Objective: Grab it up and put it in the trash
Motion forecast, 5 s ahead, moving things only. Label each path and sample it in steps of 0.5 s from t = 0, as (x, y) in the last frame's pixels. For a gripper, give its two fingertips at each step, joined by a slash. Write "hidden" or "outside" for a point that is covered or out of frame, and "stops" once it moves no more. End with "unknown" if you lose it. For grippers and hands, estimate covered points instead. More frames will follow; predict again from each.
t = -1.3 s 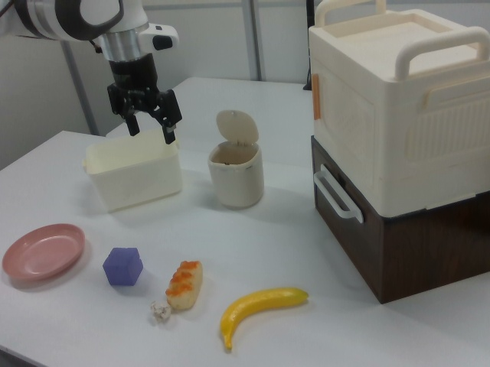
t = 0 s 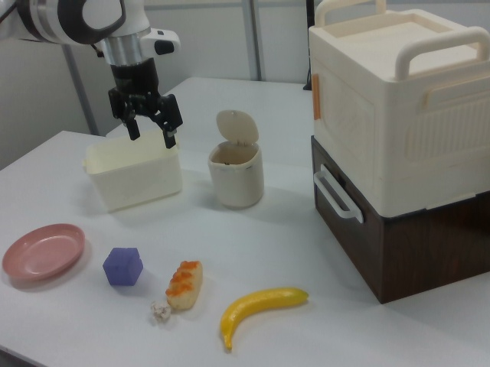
gripper: (172, 147)/(140, 140) (173, 153)/(138, 148) (162, 176)/(125, 171) (150, 221)/(116, 210) (147, 257)/(113, 246) (153, 270)/(120, 260) (173, 286)/(140, 278) (180, 297)/(148, 291) (178, 307)/(144, 306) (177, 310)/(145, 309) (167, 314)/(159, 315)

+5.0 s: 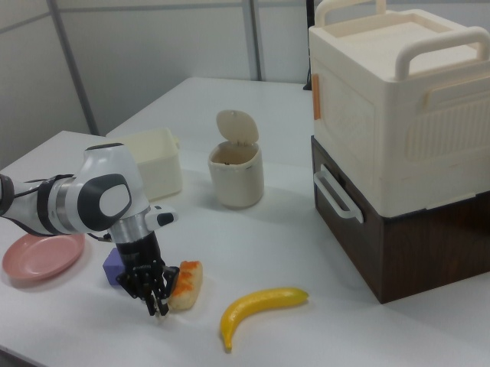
crumpled white paper ball: (160, 310) (153, 262) (168, 202) (190, 141) hidden hidden hidden hidden hidden hidden hidden
bread with orange topping: (185, 285) (189, 279) stops
gripper: (168, 315)/(157, 315) (162, 273)/(158, 273) (157, 200)/(154, 200) (195, 145)/(193, 144) (219, 153)/(218, 152) (227, 144)/(225, 142) (231, 148)/(221, 135) (226, 139)/(210, 126) (209, 140)/(186, 133) (193, 143)/(166, 137) (184, 139)/(154, 132)

